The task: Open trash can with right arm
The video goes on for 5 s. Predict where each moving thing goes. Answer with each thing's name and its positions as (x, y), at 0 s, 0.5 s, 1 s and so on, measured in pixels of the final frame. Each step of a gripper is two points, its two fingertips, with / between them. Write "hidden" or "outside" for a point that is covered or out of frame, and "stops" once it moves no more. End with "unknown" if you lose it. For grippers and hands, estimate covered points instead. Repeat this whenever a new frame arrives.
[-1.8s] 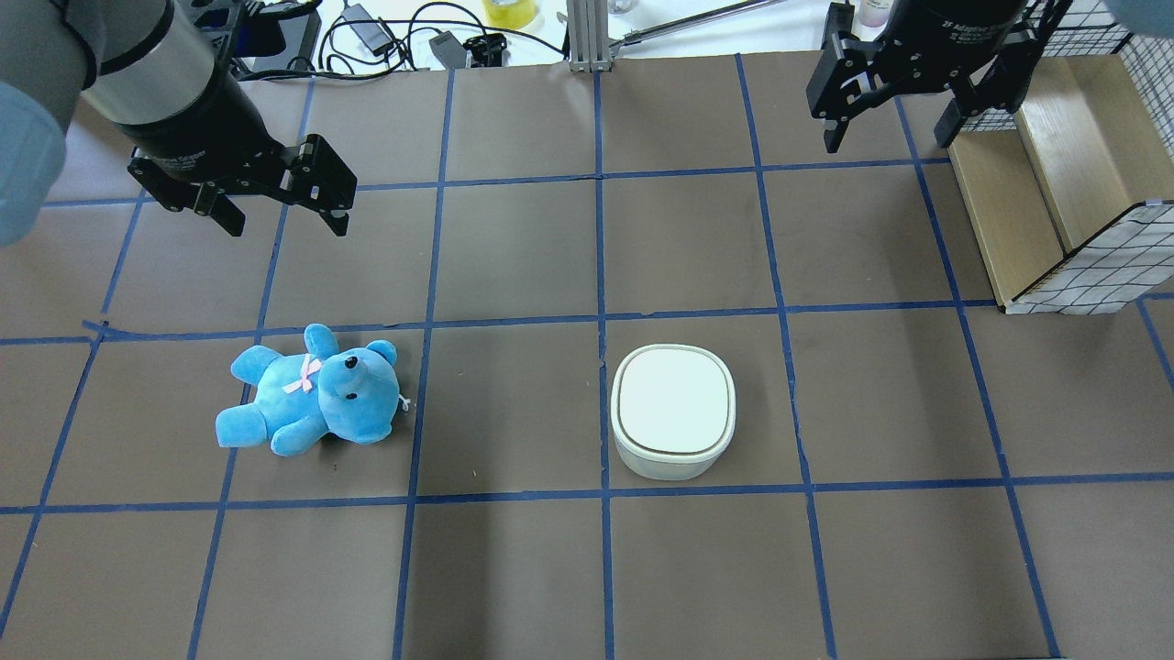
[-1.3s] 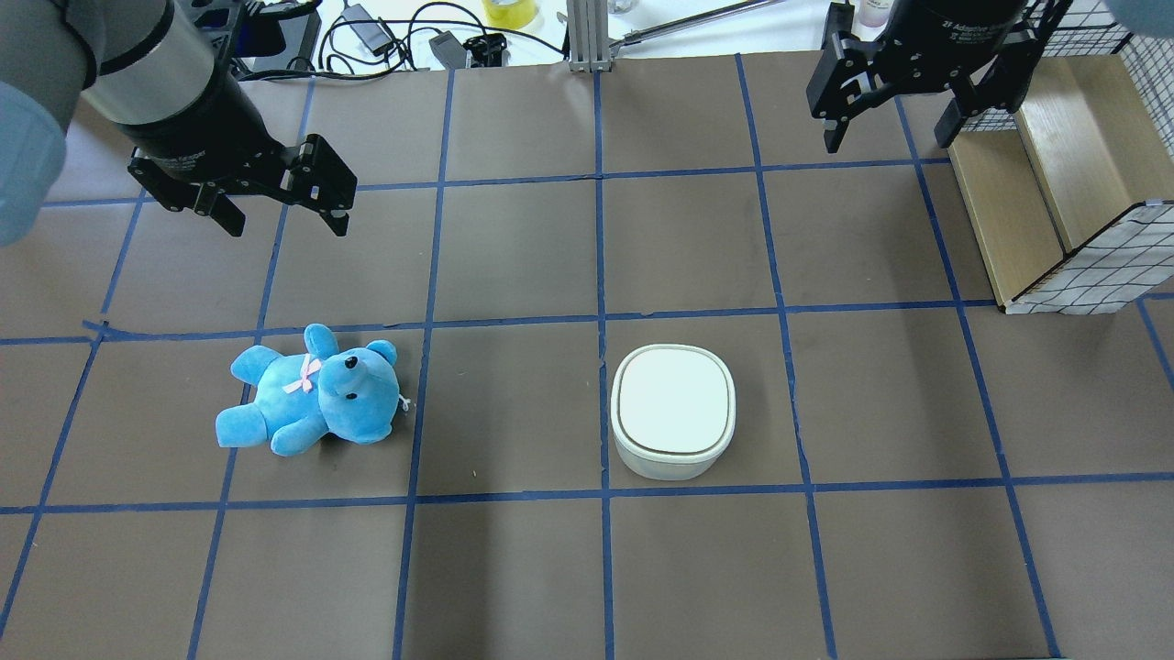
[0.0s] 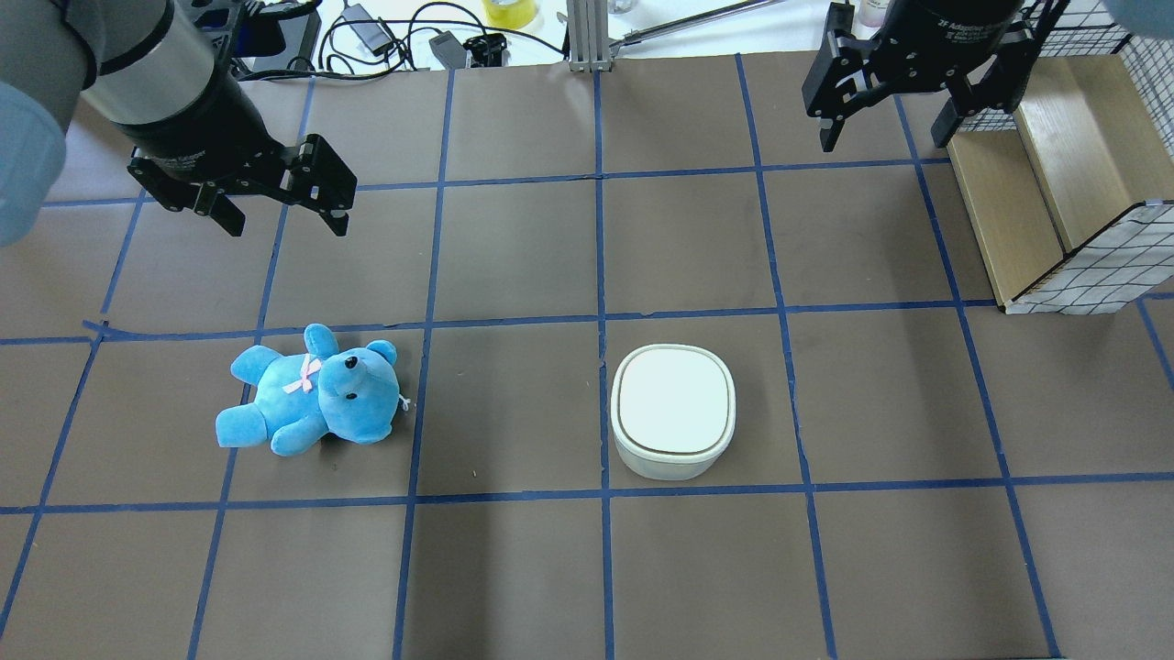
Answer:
robot's right gripper: (830, 143)/(934, 139) (762, 157)/(866, 163) (665, 234)/(747, 246) (673, 310)/(675, 310) (670, 355)/(671, 355) (685, 359)/(686, 359) (693, 384)/(693, 384) (695, 394)/(695, 395) (695, 401)/(695, 401) (699, 372)/(700, 372) (718, 326)/(718, 326)

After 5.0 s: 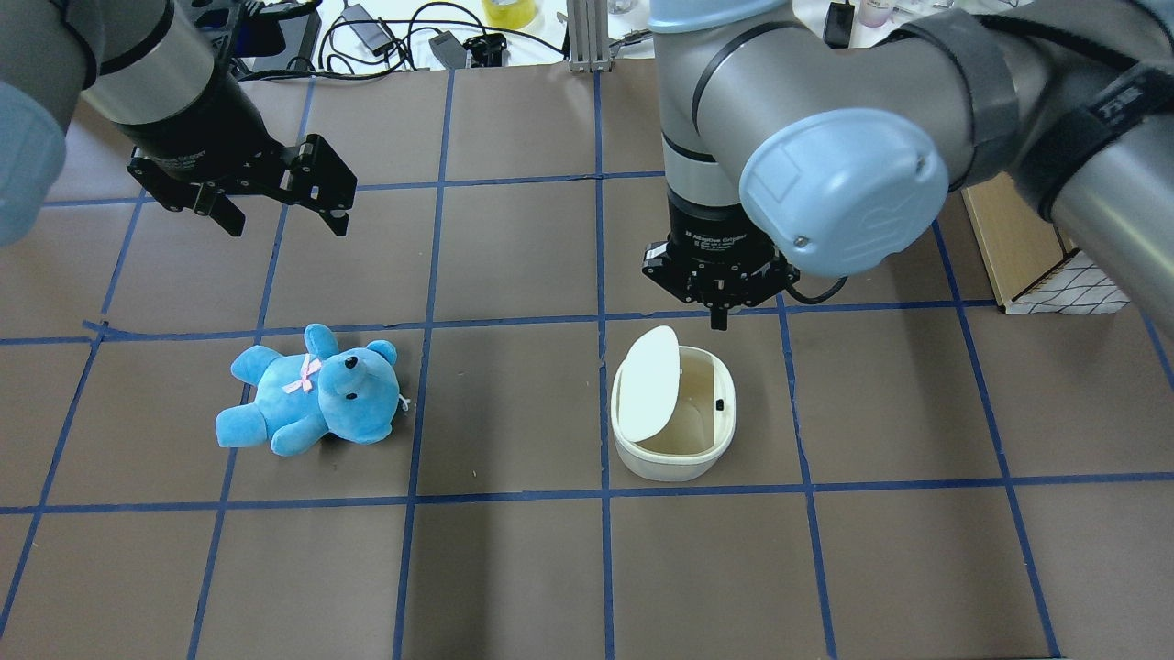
robot's right gripper: (720, 323)/(721, 323) (794, 252)/(796, 252) (830, 213)/(874, 209) (823, 185)/(928, 173) (810, 148)/(912, 138) (815, 136)/(916, 127) (823, 150)/(924, 142) (837, 144)/(939, 138) (841, 150)/(942, 148) (821, 163)/(921, 164) (819, 180)/(919, 180)

